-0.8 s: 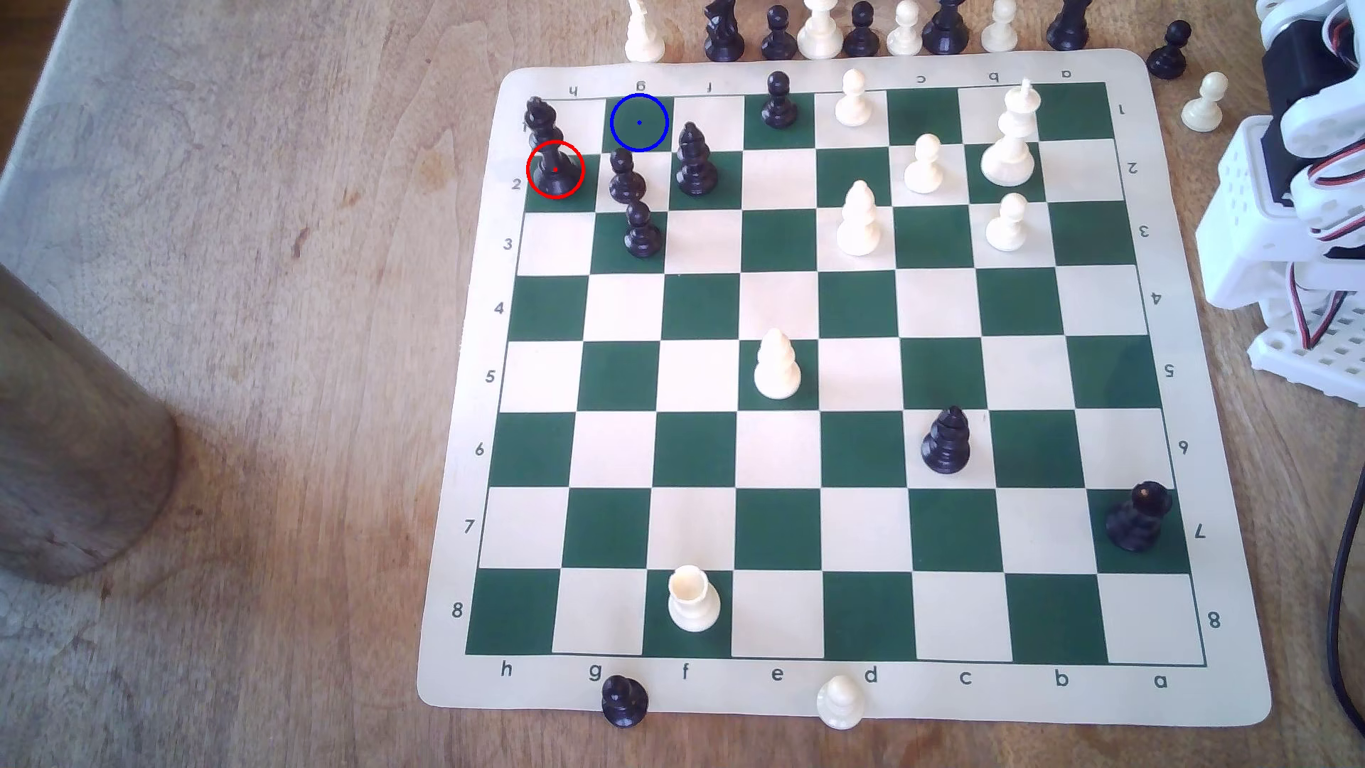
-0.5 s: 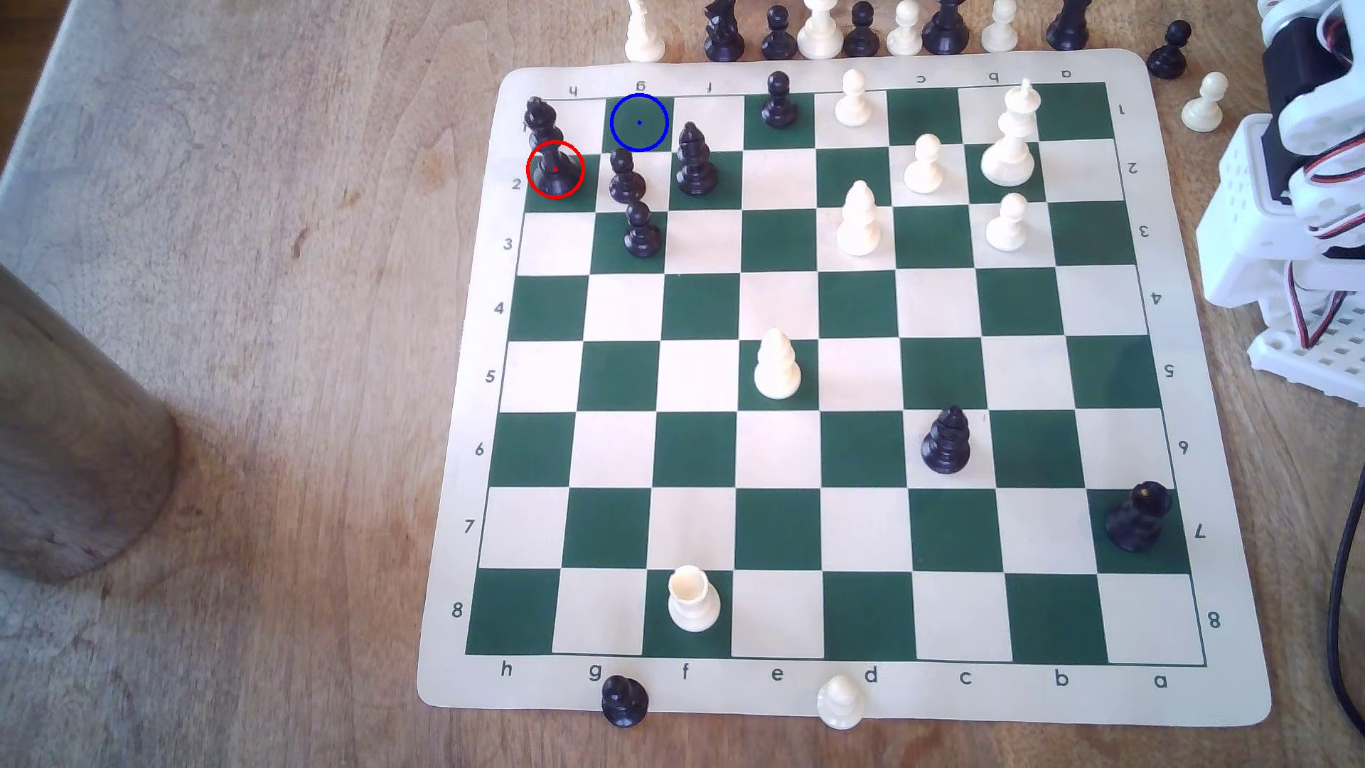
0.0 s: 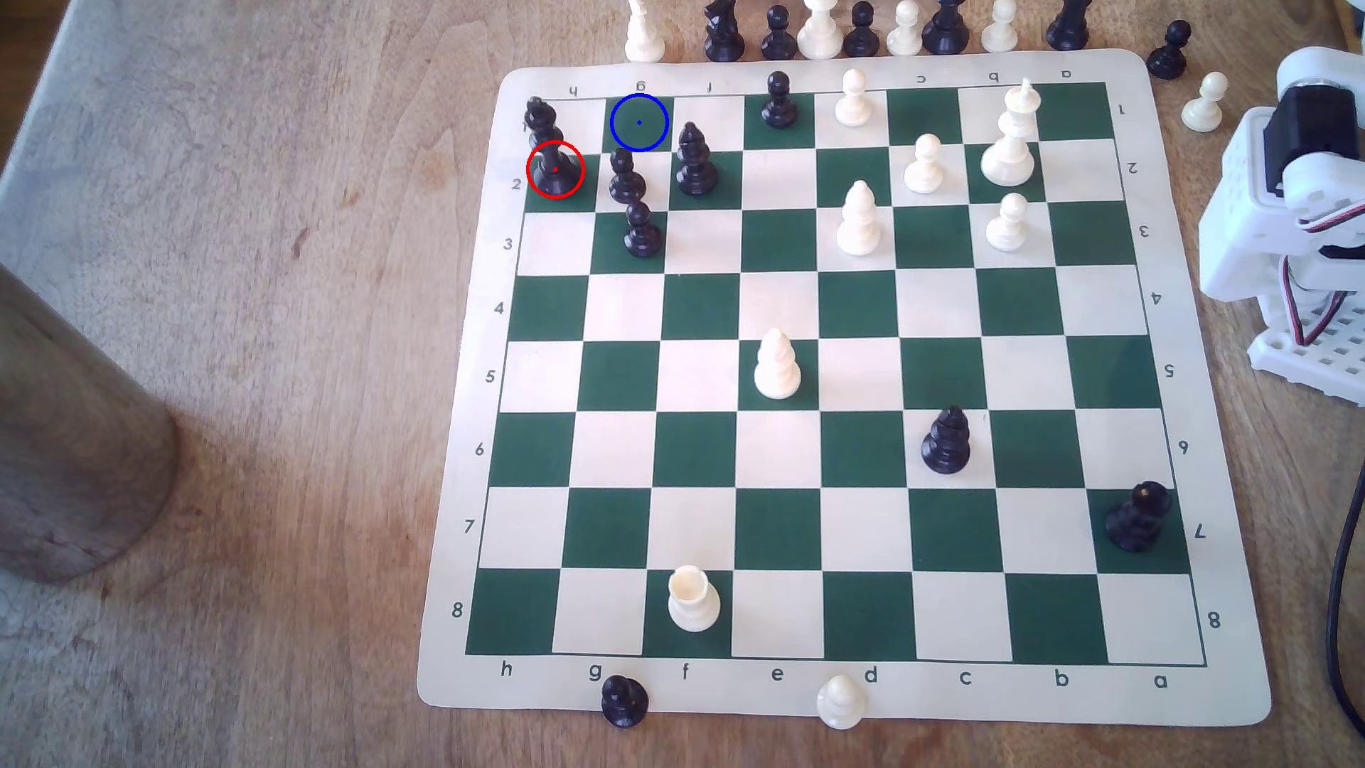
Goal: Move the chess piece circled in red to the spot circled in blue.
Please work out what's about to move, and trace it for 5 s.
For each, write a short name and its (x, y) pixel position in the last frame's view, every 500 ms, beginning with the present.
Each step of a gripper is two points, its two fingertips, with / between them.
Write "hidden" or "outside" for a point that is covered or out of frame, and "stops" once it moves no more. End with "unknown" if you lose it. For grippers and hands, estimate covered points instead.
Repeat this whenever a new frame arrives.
gripper: outside outside (771, 73)/(772, 70) (605, 88)/(610, 76) (574, 101)/(593, 69) (573, 117)/(592, 84) (556, 120)/(577, 86) (537, 127)/(559, 93) (519, 126)/(541, 96) (517, 132)/(532, 110) (531, 154)/(542, 137)

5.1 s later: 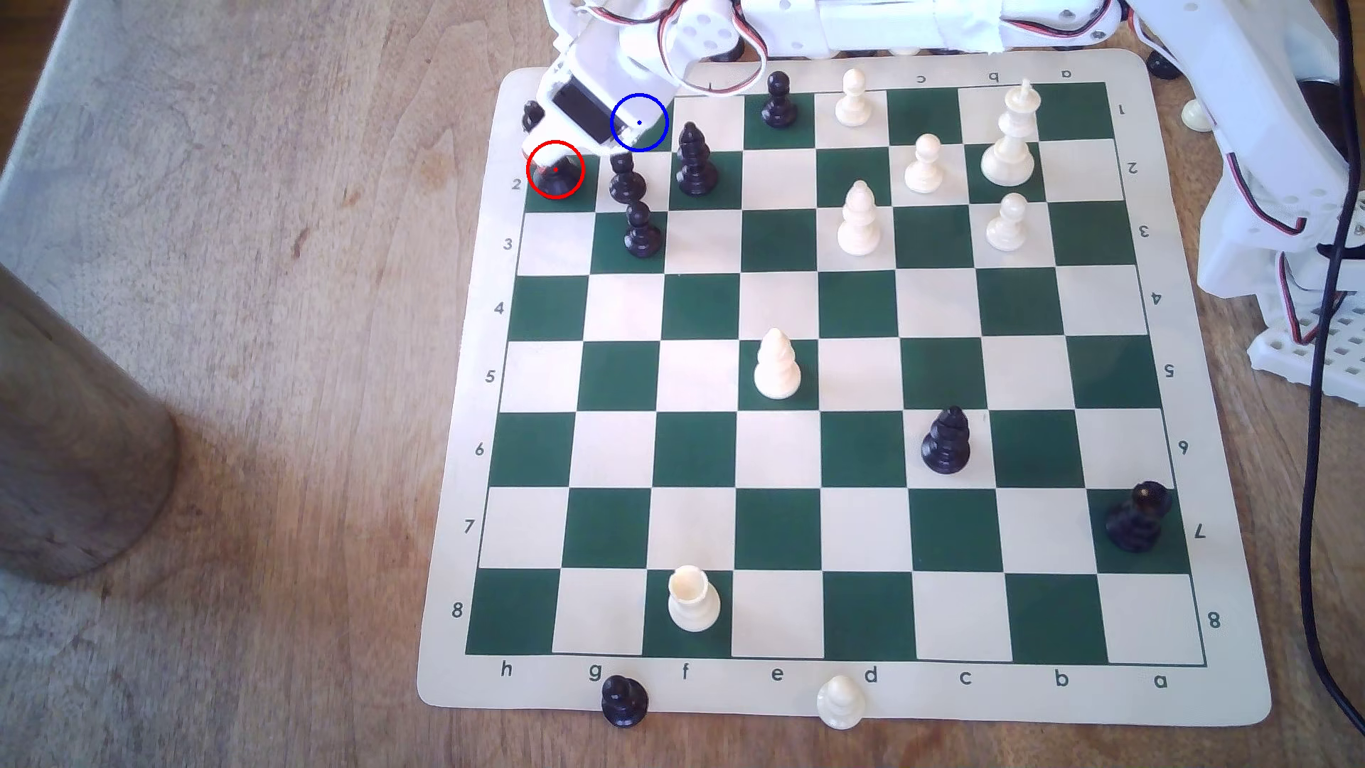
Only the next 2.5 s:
black chess king: (548, 151) (546, 143) (606, 66) (624, 83) (632, 95) (627, 96)
gripper: (531, 154)/(541, 138) (527, 145)/(535, 131) (584, 61)/(594, 48) (607, 51)/(617, 39) (601, 87)/(610, 75) (606, 92)/(615, 79)

